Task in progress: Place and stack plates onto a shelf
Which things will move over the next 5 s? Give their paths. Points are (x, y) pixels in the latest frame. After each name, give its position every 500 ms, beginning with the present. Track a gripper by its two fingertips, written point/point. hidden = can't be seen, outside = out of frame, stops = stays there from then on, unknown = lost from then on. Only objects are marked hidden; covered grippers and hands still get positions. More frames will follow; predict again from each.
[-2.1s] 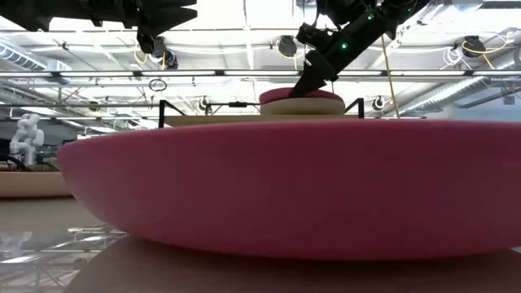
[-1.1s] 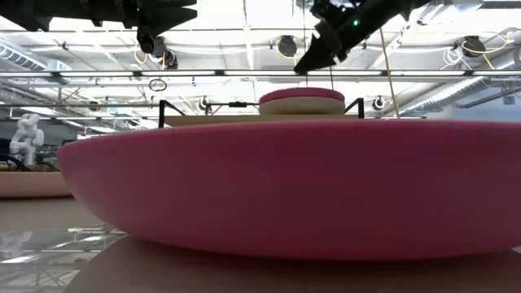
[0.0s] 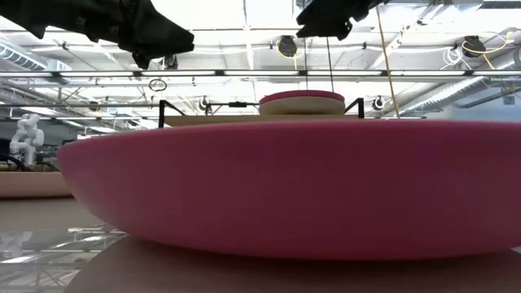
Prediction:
peach plate: (33, 184) (33, 184) (33, 184) (33, 184) (33, 184) (33, 180) (54, 156) (150, 112) (247, 67) (291, 52) (303, 87)
robot's left gripper: (195, 47)/(194, 39) (191, 16)/(188, 9) (173, 90)/(165, 89) (101, 139)/(104, 138) (102, 163)/(105, 163) (88, 191)/(90, 196) (92, 143)/(92, 143) (205, 26)/(205, 26) (264, 51)/(264, 51) (281, 52)/(280, 53) (292, 89)/(291, 91)
robot's right gripper: (301, 23)/(299, 37) (316, 37)/(316, 45) outside outside outside outside outside outside outside outside outside

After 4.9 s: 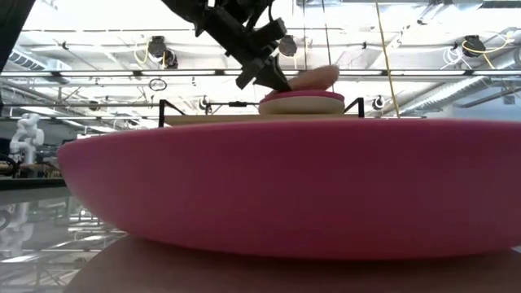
robot's left gripper: (291, 89)/(290, 90) (289, 74)/(287, 81) outside outside outside outside outside outside outside outside outside
robot's right gripper: outside outside outside outside (377, 95)/(377, 102) (384, 130)/(385, 132) (399, 142)/(403, 144) (397, 165)/(400, 161) (399, 166)/(405, 163) (408, 170)/(417, 167) (431, 195)/(439, 191)

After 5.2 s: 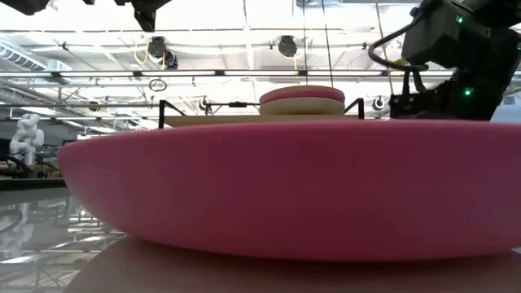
purple plate: hidden hidden (325, 67) (306, 50) (274, 29) (236, 54) (221, 91) (225, 103) (222, 105) (217, 107) (217, 107)
robot's right gripper: (424, 191)/(429, 189) (398, 145)/(398, 146) (344, 6)/(344, 6) outside outside (221, 8)/(221, 8) (213, 77)/(214, 77) (219, 96)/(219, 96) (216, 92)/(217, 93) (211, 53)/(214, 56) outside

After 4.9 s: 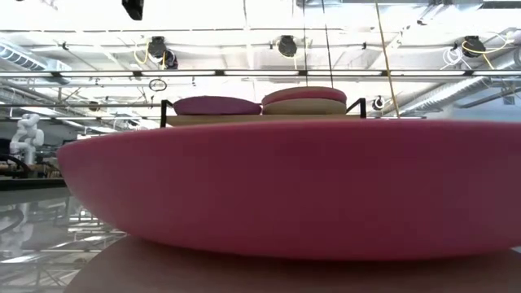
pink plate: (313, 187) (313, 187) (313, 187) (283, 126) (252, 65) (221, 4) (217, 62) (218, 101) stops
robot's left gripper: outside (188, 31)/(171, 21) (89, 88)/(18, 104) (142, 182)/(89, 210) (154, 103)/(152, 104) (190, 5)/(190, 5) (196, 68)/(196, 68) (200, 70)/(197, 71) (212, 13)/(211, 12) outside outside

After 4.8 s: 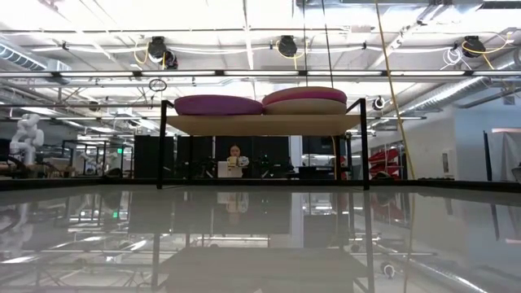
dark green plate: hidden hidden hidden hidden hidden hidden hidden (517, 178) (512, 179) (479, 150) (396, 12)
robot's right gripper: outside outside outside outside (417, 6)/(401, 21) (479, 107)/(465, 115) outside/(509, 156) outside outside (489, 167)/(489, 167) (341, 23)/(341, 23)

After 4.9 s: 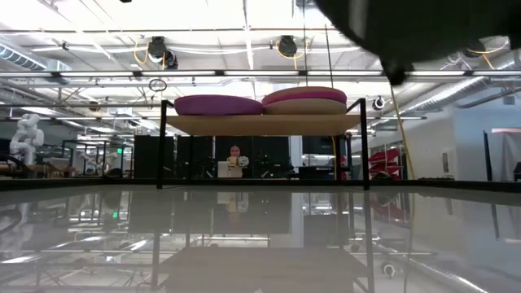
dark green plate: (411, 12) (333, 12) (256, 12) (221, 20) (221, 21) (225, 30) (219, 51) (212, 83) (216, 95) stops
robot's left gripper: outside outside outside outside outside outside outside outside outside (101, 57)/(84, 47) outside
robot's right gripper: (360, 47)/(360, 47) (314, 21)/(314, 21) (286, 29)/(286, 29) (259, 35)/(259, 35) (257, 35)/(257, 35) (261, 47)/(261, 47) (253, 57)/(253, 57) (247, 86)/(247, 86) (244, 65)/(251, 70) outside outside

